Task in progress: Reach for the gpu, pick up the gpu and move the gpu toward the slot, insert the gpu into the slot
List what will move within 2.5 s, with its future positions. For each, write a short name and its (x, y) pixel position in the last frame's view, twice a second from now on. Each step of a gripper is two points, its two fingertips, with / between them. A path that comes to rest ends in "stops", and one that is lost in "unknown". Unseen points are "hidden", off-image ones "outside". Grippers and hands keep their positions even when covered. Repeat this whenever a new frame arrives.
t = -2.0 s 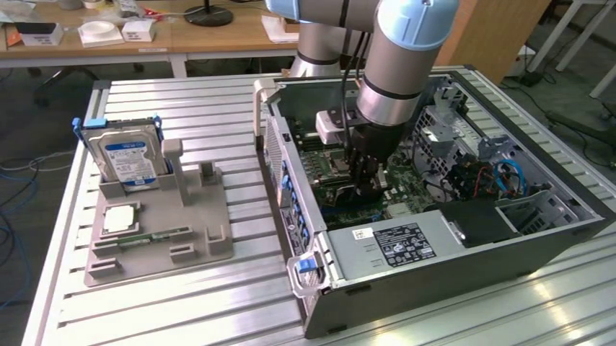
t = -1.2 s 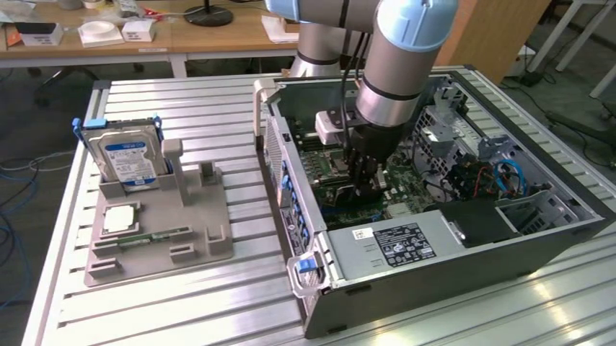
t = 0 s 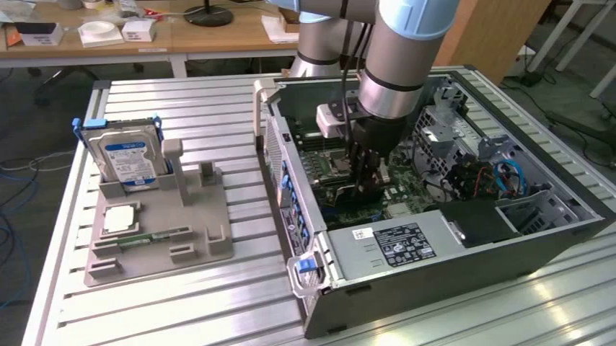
gripper: (353, 186)/(358, 196) (354, 183)/(359, 194) (355, 180)/(360, 191) (356, 179)/(361, 189) (358, 183)/(359, 184) (359, 184)/(359, 184)

